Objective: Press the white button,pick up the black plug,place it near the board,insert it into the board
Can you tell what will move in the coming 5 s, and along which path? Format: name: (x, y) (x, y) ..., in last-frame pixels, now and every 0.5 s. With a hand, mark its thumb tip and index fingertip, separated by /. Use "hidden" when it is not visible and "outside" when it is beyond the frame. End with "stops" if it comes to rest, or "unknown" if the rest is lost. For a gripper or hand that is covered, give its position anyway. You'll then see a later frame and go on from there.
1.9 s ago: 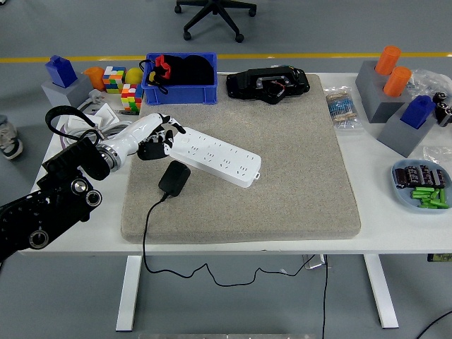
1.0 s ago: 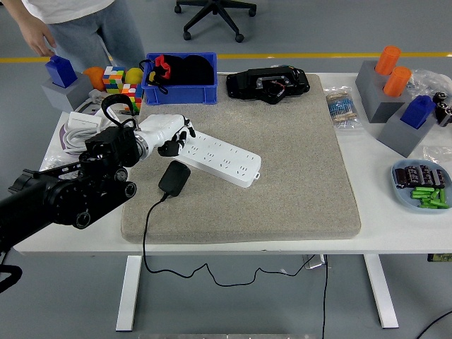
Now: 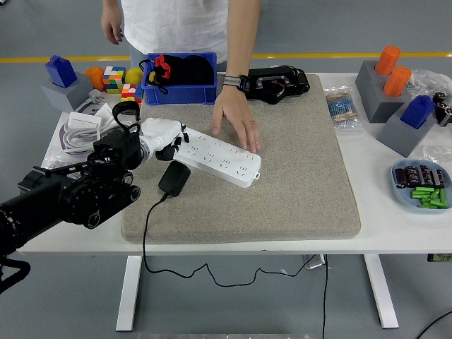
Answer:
robot hand: (179, 138)/(188, 142) (176, 136)/(185, 141) (175, 137)/(184, 141) (185, 122)/(196, 124) (186, 161)/(184, 132) (178, 177)/(179, 143) (174, 190)/(179, 155) (176, 187)/(182, 154) (183, 187)/(186, 156) (192, 189)/(185, 152) (194, 192)/(184, 154)
human hand on the left: (119, 40)/(117, 45) (138, 36)/(136, 40) (141, 39)/(139, 45) (152, 43)/(150, 48) (155, 45)/(153, 49) (156, 47)/(153, 52) stops
human hand on the right: (215, 133)/(244, 149) (213, 138)/(249, 155) (213, 139)/(249, 155) (213, 138)/(250, 154) (206, 135)/(256, 155) (213, 137)/(256, 155) (217, 138)/(256, 155) stops

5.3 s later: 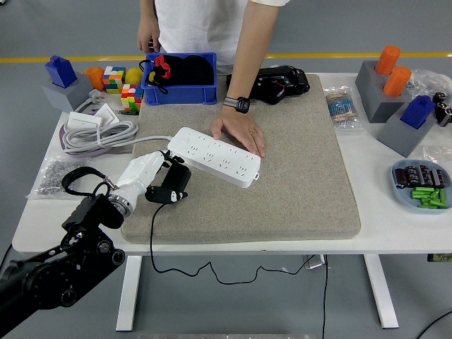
black plug: (176, 181) (172, 183) (174, 171) (183, 154) (189, 150) (186, 150) (185, 152) (187, 155) stops
robot hand: (187, 194)/(184, 162) (185, 190)/(182, 166) (187, 176)/(184, 154) (197, 159)/(195, 137) (203, 155)/(202, 132) (200, 155)/(198, 133) (199, 157)/(197, 136) (201, 159)/(199, 139) (210, 163)/(199, 126) (217, 158)/(200, 107) (208, 172)/(194, 122)

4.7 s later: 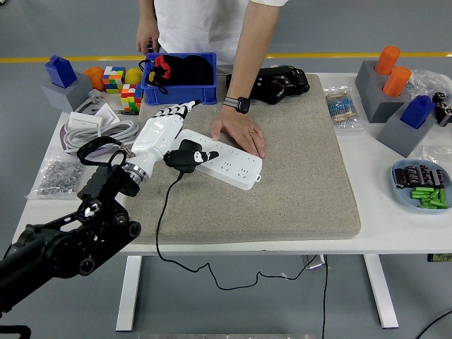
robot hand: (218, 154)/(200, 102) (201, 184)/(191, 136) (203, 186)/(191, 143) (208, 179)/(200, 143) (210, 180)/(202, 144) (199, 149)/(194, 116) (160, 113)/(147, 82) (93, 84)/(70, 57) (33, 90)/(5, 66) (21, 89)/(0, 69) (25, 107)/(0, 87)
human hand on the left: (156, 51)/(152, 55) (156, 51)/(152, 55) (156, 51)/(152, 55) (156, 51)/(152, 55) (156, 52)/(152, 56) (152, 51)/(146, 55) (125, 20)/(121, 25) outside outside outside outside
human hand on the right: (215, 140)/(257, 156) (215, 140)/(257, 156) (215, 140)/(257, 156) (215, 140)/(257, 156) (215, 140)/(257, 156) (212, 140)/(254, 156) (222, 124)/(255, 144) outside outside outside outside

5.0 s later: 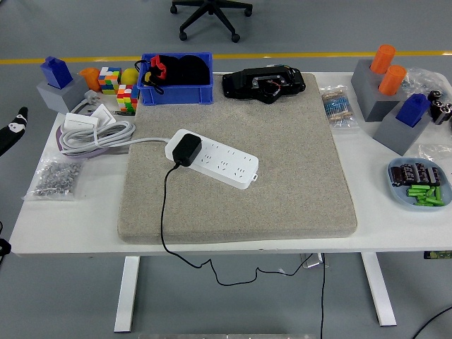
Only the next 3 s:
robot hand: (25, 107)/(0, 87) (28, 122)/(2, 102) (26, 124)/(1, 103) (29, 121)/(4, 100) (37, 116)/(11, 94) (43, 117)/(18, 95) (48, 119)/(24, 98)

